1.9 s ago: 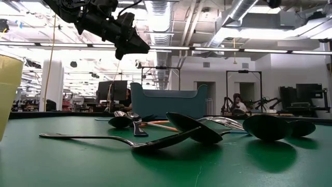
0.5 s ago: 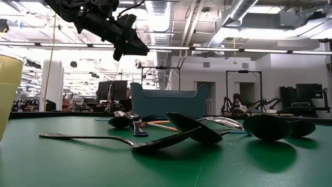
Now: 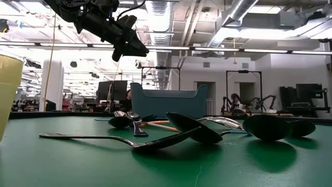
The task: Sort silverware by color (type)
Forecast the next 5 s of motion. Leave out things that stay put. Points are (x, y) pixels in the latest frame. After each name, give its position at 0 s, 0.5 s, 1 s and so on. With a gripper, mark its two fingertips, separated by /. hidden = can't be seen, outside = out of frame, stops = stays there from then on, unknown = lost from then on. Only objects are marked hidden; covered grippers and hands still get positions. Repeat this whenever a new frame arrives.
robot's left gripper: (147, 55)/(149, 52) (146, 57)/(148, 54) (146, 56)/(148, 54) (146, 56)/(148, 53) (146, 56)/(148, 53) (146, 56)/(148, 53) (147, 56)/(148, 53) (157, 20)/(157, 15) outside outside outside

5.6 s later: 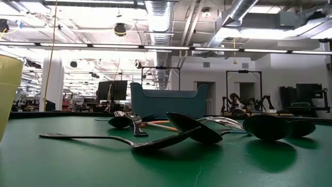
blue-handled spoon: (209, 131) (209, 131) (209, 131) (209, 131) (209, 131) (208, 131) (207, 131) (206, 130) (204, 130) (192, 121) (168, 97)
robot's right gripper: outside outside (179, 35)/(173, 49) (208, 87)/(190, 93) (217, 118)/(198, 119) (225, 130)/(203, 127) (228, 142)/(209, 137) (225, 142)/(210, 137) (223, 141)/(210, 137) (219, 140)/(215, 138) (184, 107)/(184, 107)

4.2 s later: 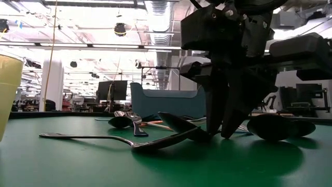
blue-handled spoon: (203, 130) (184, 115) (150, 72) (109, 24) hidden hidden hidden hidden hidden hidden hidden
robot's right gripper: (223, 141)/(210, 137) (215, 135)/(214, 134) (155, 80)/(155, 80) (92, 9)/(92, 9) outside outside outside outside outside outside outside

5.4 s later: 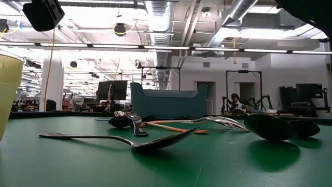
robot's left gripper: outside outside outside outside outside outside outside outside outside outside (104, 8)/(104, 2)
robot's right gripper: outside outside outside outside outside outside outside (133, 13)/(137, 17) (145, 37)/(149, 41) (193, 64)/(194, 69) (239, 72)/(231, 76)

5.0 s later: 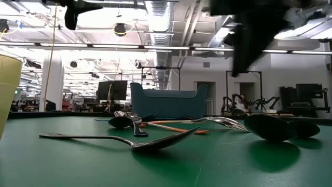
large gray-handled spoon: (270, 128) (270, 128) (263, 127) (263, 127) (266, 127) (267, 127) (266, 127) (266, 127) (247, 127) (233, 126) (208, 106)
robot's left gripper: (104, 8)/(104, 2) (106, 22)/(108, 17) stops
robot's right gripper: (239, 72)/(231, 76) (290, 119)/(265, 119) (282, 135)/(257, 133) (267, 134)/(253, 131) (270, 134)/(253, 131) (263, 132)/(245, 128) (268, 132)/(248, 129) (273, 138)/(253, 135) (266, 138)/(257, 136) (261, 135)/(260, 135) (240, 118)/(239, 118)

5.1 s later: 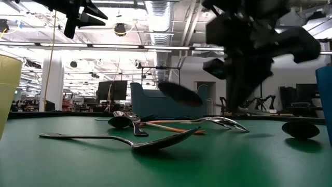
large gray-handled spoon: (202, 101) (178, 75) (154, 49) (155, 46) (157, 70) (163, 77) (164, 88) (166, 94) (167, 96) hidden hidden
robot's left gripper: (106, 24)/(108, 20) (106, 24)/(108, 20) (106, 24)/(108, 20) (106, 24)/(108, 20) (105, 26)/(107, 21) (104, 27)/(106, 23) (103, 29)/(105, 25) (103, 29)/(105, 25) (101, 31)/(104, 27) stops
robot's right gripper: (232, 110)/(231, 110) (191, 78)/(191, 78) (163, 57)/(163, 57) (158, 49)/(158, 49) (161, 74)/(161, 74) (167, 81)/(167, 81) (168, 88)/(168, 88) (168, 95)/(169, 95) (170, 96)/(170, 96) (169, 95)/(170, 95) (165, 61)/(166, 62)

